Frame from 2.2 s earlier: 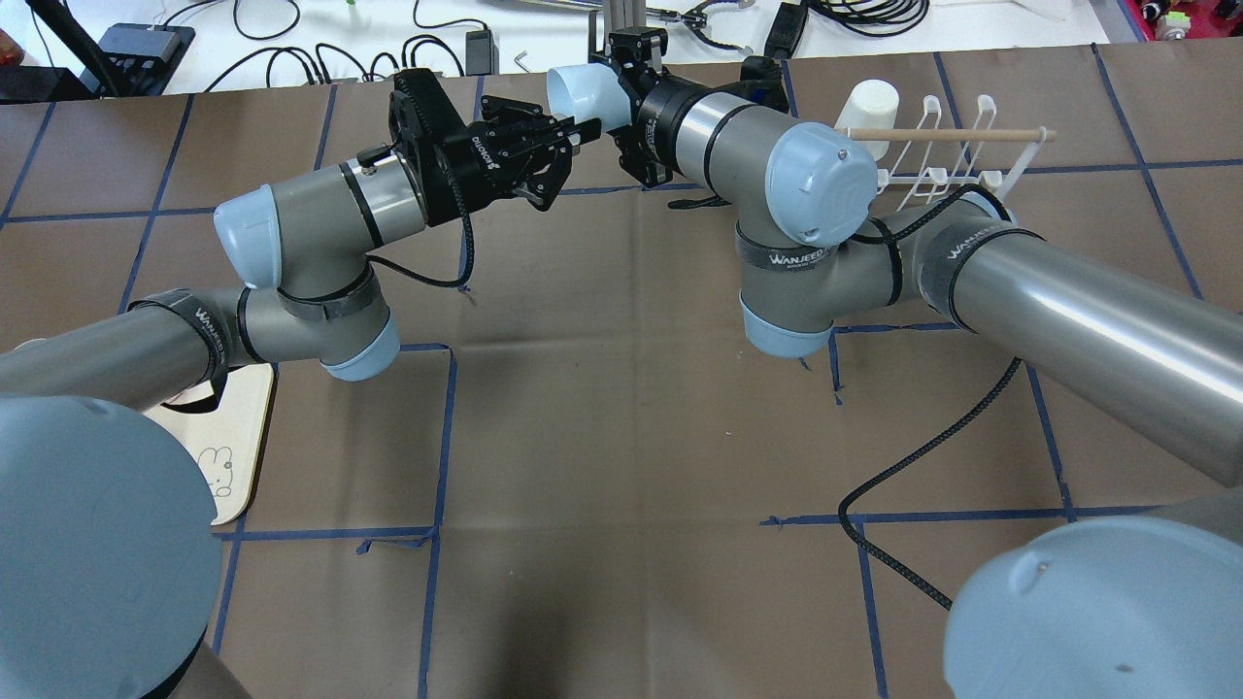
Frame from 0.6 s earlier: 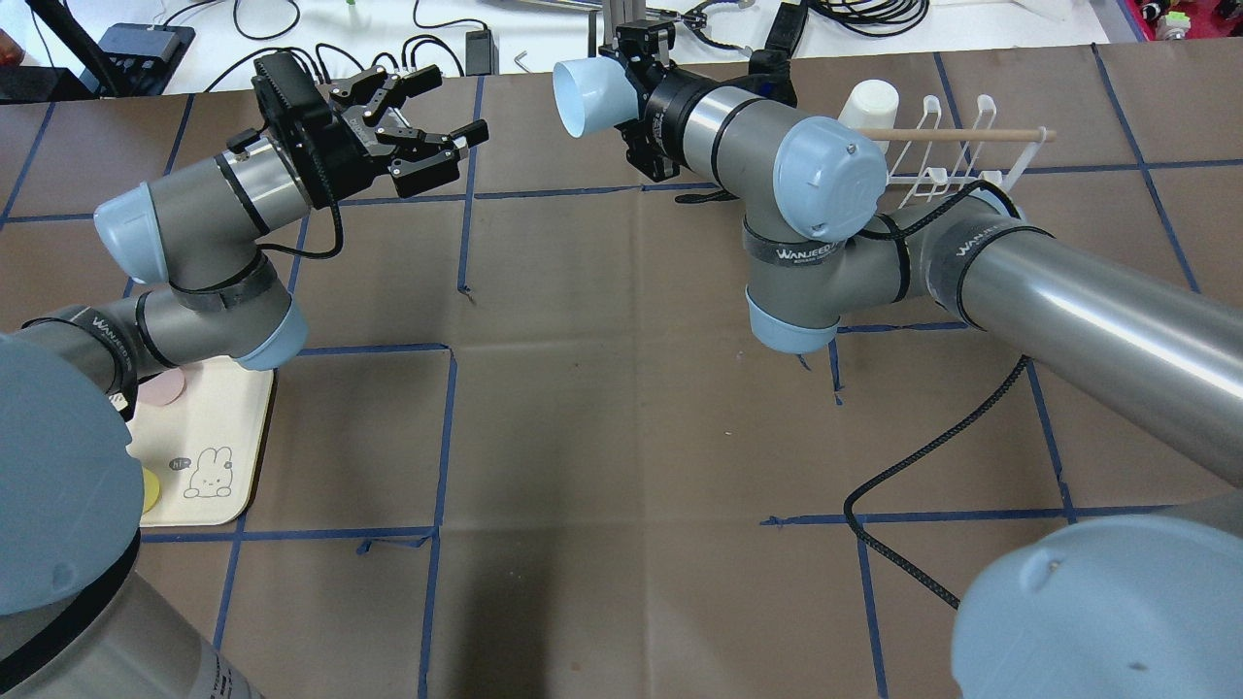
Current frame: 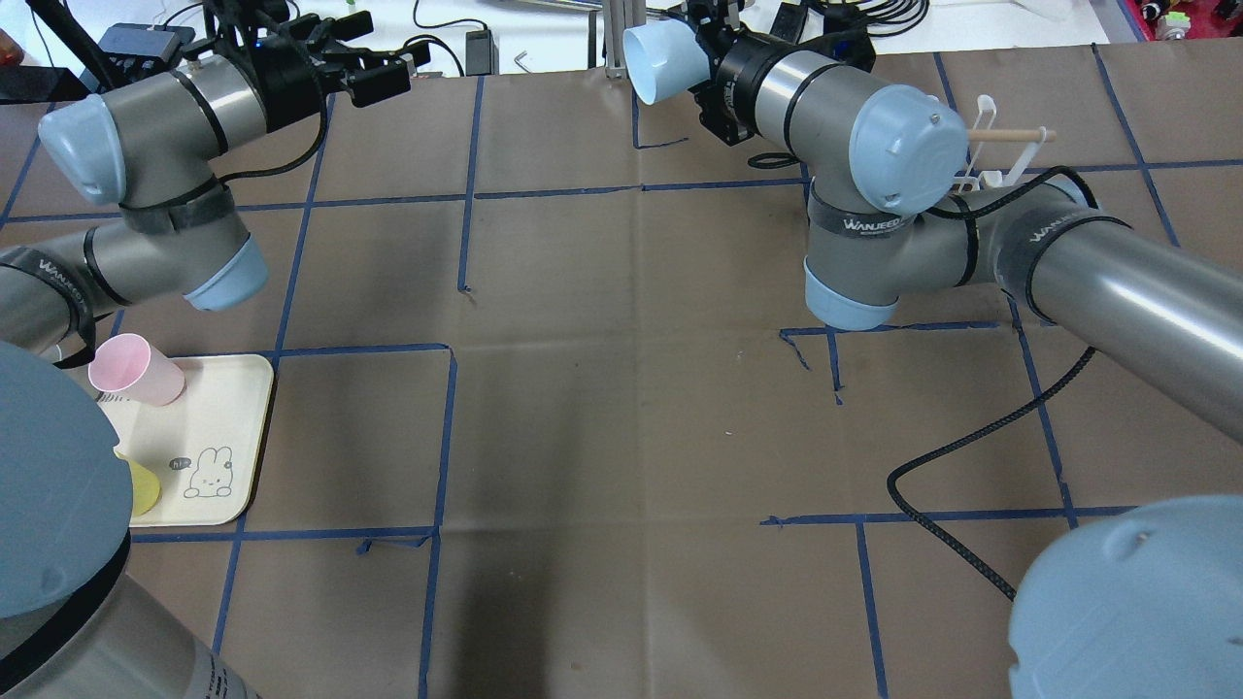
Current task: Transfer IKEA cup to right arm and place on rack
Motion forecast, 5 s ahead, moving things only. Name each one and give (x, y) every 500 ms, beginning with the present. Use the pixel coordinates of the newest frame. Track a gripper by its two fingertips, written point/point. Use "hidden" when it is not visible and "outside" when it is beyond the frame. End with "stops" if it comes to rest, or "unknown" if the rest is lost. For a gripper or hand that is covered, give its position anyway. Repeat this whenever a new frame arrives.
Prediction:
light blue cup: (666, 60) (787, 52) (911, 43) (1003, 48) (1019, 33) (1023, 39) (1005, 55) (993, 70) (983, 93) (966, 133) (967, 128)
robot's left gripper: (374, 21)/(427, 49) (355, 27)/(418, 38) (323, 107)/(394, 113) (296, 165)/(381, 170) (305, 185)/(393, 184) (298, 193)/(387, 191) stops
robot's right gripper: (679, 15)/(686, 75) outside/(816, 45) outside/(953, 7) (980, 3)/(1038, 1) outside (1002, 9)/(1056, 2) (975, 35)/(1028, 28) (965, 50)/(1017, 44) (960, 63)/(1012, 57) (955, 69)/(1025, 62) (966, 47)/(1042, 40)

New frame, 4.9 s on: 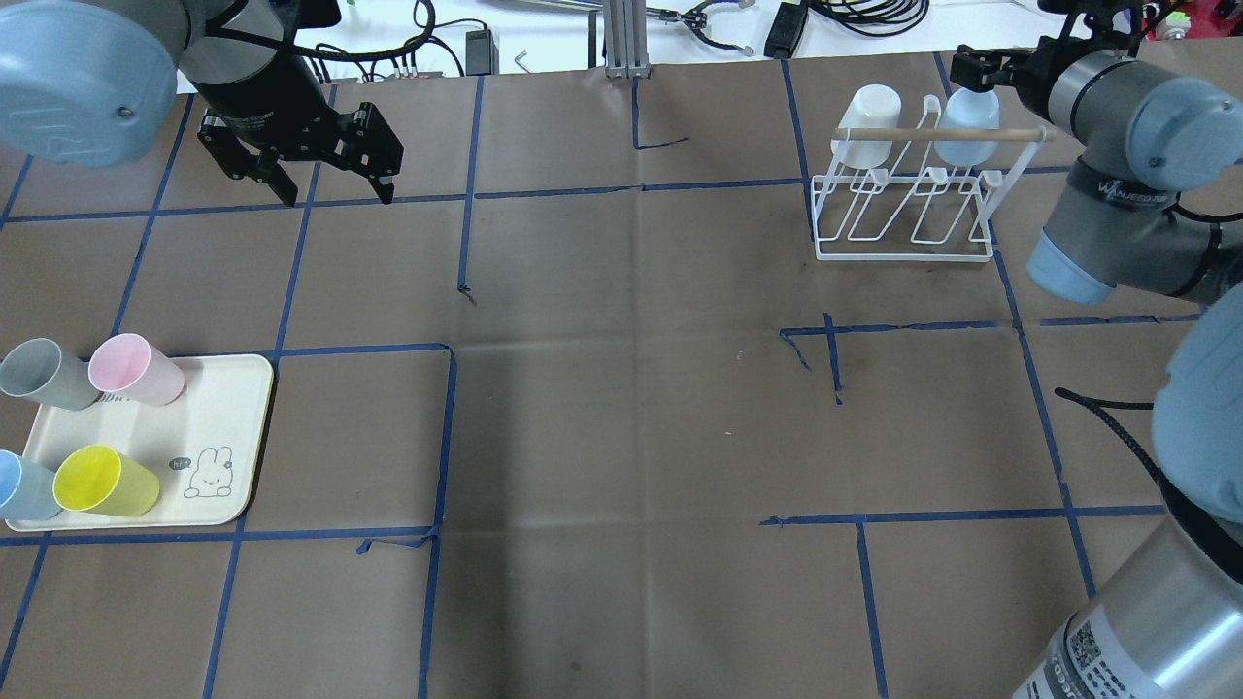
robot's right gripper: (963, 54)/(1037, 47) (967, 38)/(1049, 34) (925, 109)/(1012, 109) (928, 181)/(1023, 186) (900, 231)/(999, 226) (860, 265)/(964, 259) (848, 267)/(953, 264) (849, 258)/(956, 255) (844, 258)/(950, 256) stops

